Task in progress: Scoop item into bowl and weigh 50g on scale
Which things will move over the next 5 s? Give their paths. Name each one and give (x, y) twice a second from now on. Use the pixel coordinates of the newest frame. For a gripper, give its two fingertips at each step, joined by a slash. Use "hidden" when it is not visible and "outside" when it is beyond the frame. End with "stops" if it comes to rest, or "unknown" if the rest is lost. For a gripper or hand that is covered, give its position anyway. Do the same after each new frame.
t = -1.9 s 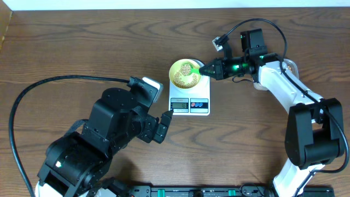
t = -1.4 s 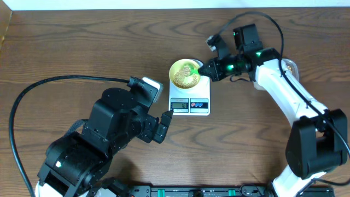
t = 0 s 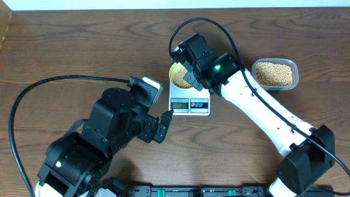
green plastic scoop: hidden hidden hidden hidden hidden (277, 80) (274, 79) (274, 78) (279, 72) (271, 67) (253, 61)
robot's right gripper: (197, 68)/(197, 68) (248, 48)/(248, 48) (283, 67)/(283, 67) (277, 79)/(277, 79) (278, 83)/(278, 83) (284, 80)/(284, 80) (282, 82)/(282, 82) (281, 79)/(281, 79) (285, 76)/(285, 76) (291, 72)/(291, 72) (283, 66)/(283, 66)

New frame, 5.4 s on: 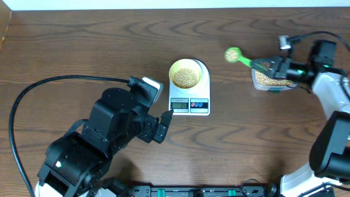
green plastic scoop: (239, 57) (206, 58) (193, 64) (189, 68) (189, 66) (191, 60) (191, 58) hidden hidden hidden hidden
robot's right gripper: (249, 62)/(249, 62) (218, 61)/(218, 61) (202, 67)/(202, 67) (199, 73)/(199, 73) (196, 68)/(196, 68) (197, 65)/(197, 65) (200, 63)/(200, 63) (203, 62)/(203, 62) (263, 53)/(263, 53) (274, 67)/(274, 67) (277, 77)/(277, 77)

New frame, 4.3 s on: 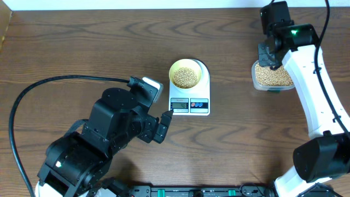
green plastic scoop: hidden hidden hidden hidden hidden (284, 77) (279, 66) (249, 51) (209, 56) (191, 68) (192, 70)
robot's right gripper: (277, 57)/(277, 57) (272, 76)/(272, 76) (282, 80)/(282, 80) (269, 80)/(269, 80) (280, 78)/(280, 78) (293, 79)/(293, 79) (290, 71)/(290, 71) (262, 57)/(262, 57) (223, 59)/(223, 59) (203, 69)/(203, 69) (207, 73)/(207, 73)

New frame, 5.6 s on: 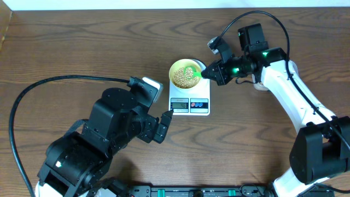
green plastic scoop: (193, 72) (192, 71) (190, 71) (189, 71) (188, 71) (188, 71) (188, 71) (192, 69) (214, 56) (239, 52) (269, 62)
robot's right gripper: (203, 73)/(203, 73) (201, 71)/(201, 71) (199, 73)/(199, 73) (199, 72)/(199, 72) (196, 73)/(196, 73) (197, 73)/(197, 73) (197, 73)/(197, 73) (196, 73)/(196, 73) (218, 57)/(218, 57) (257, 52)/(257, 52) (285, 65)/(285, 65)

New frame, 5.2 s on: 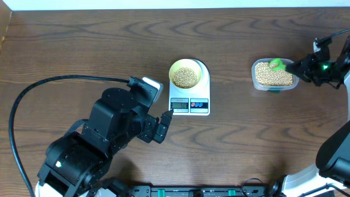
green plastic scoop: (278, 65) (284, 64) (284, 61) (282, 59) hidden hidden (284, 81) stops
robot's right gripper: (288, 69)/(288, 69) (294, 65)/(294, 65) (289, 63)/(289, 63) (287, 70)/(287, 70) (288, 78)/(288, 78) (283, 84)/(286, 84) (269, 70)/(299, 70) (257, 100)/(293, 92) (257, 122)/(291, 116) (272, 115)/(305, 121) (272, 116)/(304, 120)

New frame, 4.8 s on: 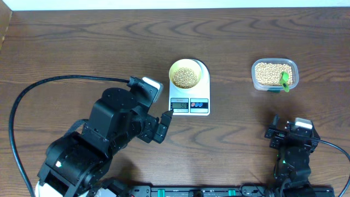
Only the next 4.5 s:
robot's right gripper: (277, 115)/(309, 123) (253, 121)/(283, 117) (244, 118)/(273, 110) (249, 112)/(279, 106) (252, 111)/(283, 106) (267, 110)/(300, 109) stops

